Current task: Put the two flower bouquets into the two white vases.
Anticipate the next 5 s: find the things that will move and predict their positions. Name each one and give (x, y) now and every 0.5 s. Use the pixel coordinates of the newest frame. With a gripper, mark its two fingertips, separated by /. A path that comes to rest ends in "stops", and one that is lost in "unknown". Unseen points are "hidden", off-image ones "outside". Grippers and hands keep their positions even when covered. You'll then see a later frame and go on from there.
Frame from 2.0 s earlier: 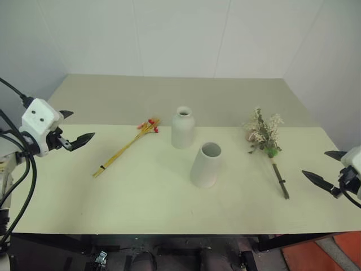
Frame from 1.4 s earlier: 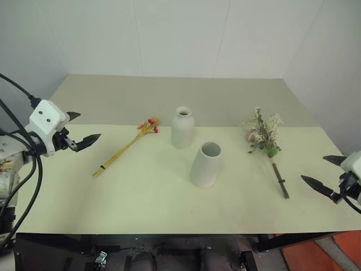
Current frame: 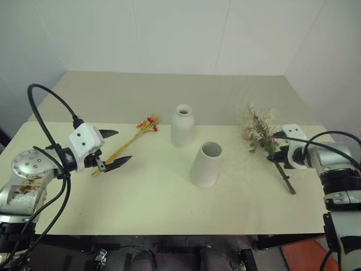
pink rose bouquet: (267, 142) (257, 34) (210, 33) (188, 29) (191, 35) (199, 40) (217, 49) (213, 56) (193, 65) (166, 75) (172, 76)
left gripper: (119, 132)/(133, 156) (121, 125)/(134, 149) (116, 132)/(131, 155) (113, 134)/(129, 157) (111, 134)/(127, 157) (110, 132)/(127, 156) (116, 129)/(131, 152) (117, 128)/(133, 151) (117, 130)/(133, 153) (110, 126)/(128, 147) (109, 138)/(127, 152)
right gripper: (271, 136)/(267, 158) (252, 56)/(246, 55) (201, 54)/(196, 52) (181, 50)/(175, 49) (186, 56)/(173, 56) (191, 62)/(171, 63) (189, 67)/(173, 75) (189, 76)/(175, 88) (198, 89)/(186, 105) (223, 94)/(212, 115) (257, 100)/(245, 123)

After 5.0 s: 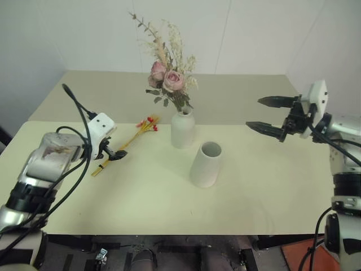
pink rose bouquet: (172, 76) (178, 78) (179, 78) (180, 78) (180, 80) (179, 80) (180, 80) (184, 78) (177, 80) stops
yellow wheat bouquet with red flowers: (130, 143) (134, 141) (127, 101) (120, 62) (129, 25) (190, 39) (222, 62) (246, 73) (244, 117) stops
left gripper: (109, 138)/(127, 152) (122, 135)/(140, 148) (121, 108)/(131, 115) (120, 80)/(122, 81) (133, 23)/(137, 25) (195, 44)/(198, 46) (225, 82)/(228, 85) (236, 106)/(239, 110) (222, 108)/(221, 131) (155, 81)/(160, 112) (100, 101)/(108, 132)
right gripper: (257, 100)/(245, 123) (278, 125)/(268, 150) (290, 131)/(277, 156) (301, 137)/(286, 161) (312, 149)/(298, 177) (320, 159)/(302, 187) (329, 164)/(307, 191) (329, 164)/(306, 192) (329, 159)/(307, 186) (320, 154)/(301, 180) (316, 149)/(300, 175)

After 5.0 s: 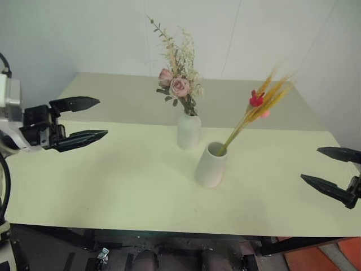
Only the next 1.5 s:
left gripper: (100, 101)/(108, 132) (89, 131)/(99, 155) (64, 126)/(79, 150) (50, 128)/(67, 152)
right gripper: (316, 149)/(300, 175) (309, 147)/(295, 172) (298, 150)/(285, 173) (290, 150)/(278, 171)

